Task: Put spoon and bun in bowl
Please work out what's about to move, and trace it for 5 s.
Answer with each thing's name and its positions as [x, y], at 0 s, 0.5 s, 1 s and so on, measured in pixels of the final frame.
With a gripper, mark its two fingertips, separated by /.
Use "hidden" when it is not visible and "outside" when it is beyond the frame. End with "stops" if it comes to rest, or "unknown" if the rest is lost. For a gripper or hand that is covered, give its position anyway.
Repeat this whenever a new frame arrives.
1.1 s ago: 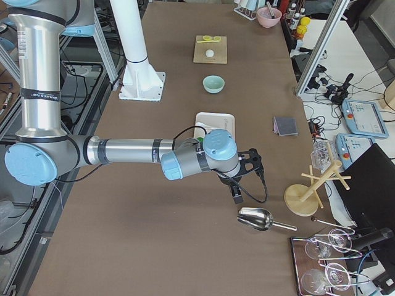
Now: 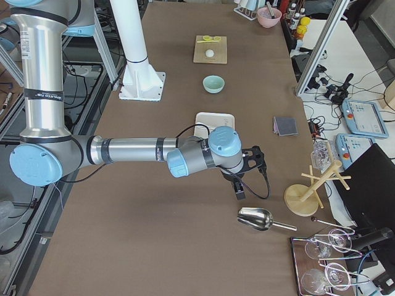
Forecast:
white spoon: [207, 127] hidden hidden hidden [207, 127] [207, 127] [207, 127] [211, 113] [214, 98] [217, 86] hidden
right gripper (near arm): [241, 199]/[241, 197] [240, 180]/[239, 178] [234, 161]/[234, 158] [219, 141]/[219, 139] [208, 128]/[208, 125] [209, 129]/[210, 126] [210, 130]/[211, 128] [213, 115]/[214, 112] [216, 99]/[218, 97] [220, 86]/[221, 85] [223, 91]/[224, 89]
left gripper (far arm): outside outside outside outside [229, 27]/[229, 25] [229, 28]/[229, 25] [229, 28]/[229, 26] [222, 37]/[222, 34] [216, 46]/[216, 42] [211, 54]/[211, 49] [212, 58]/[212, 54]

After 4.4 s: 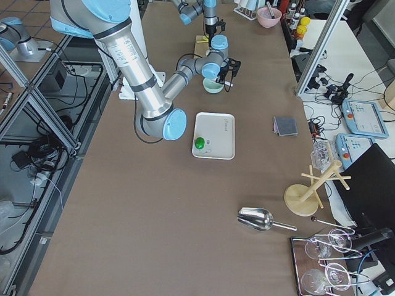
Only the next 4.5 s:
round white bun: hidden hidden hidden [215, 65] hidden hidden [217, 82] stops
right gripper (near arm): [219, 86]/[220, 84] [223, 90]/[224, 89] [226, 95]/[227, 93] [229, 101]/[230, 99] [230, 115]/[231, 112] [231, 140]/[231, 138] [231, 170]/[231, 168] [231, 182]/[231, 180] [231, 187]/[231, 185] [231, 192]/[231, 190]
left gripper (far arm): [210, 53]/[210, 49] [212, 57]/[212, 53] [214, 61]/[214, 57] [216, 65]/[216, 61] [218, 63]/[218, 59] [222, 45]/[222, 41] [227, 20]/[227, 17] outside outside outside

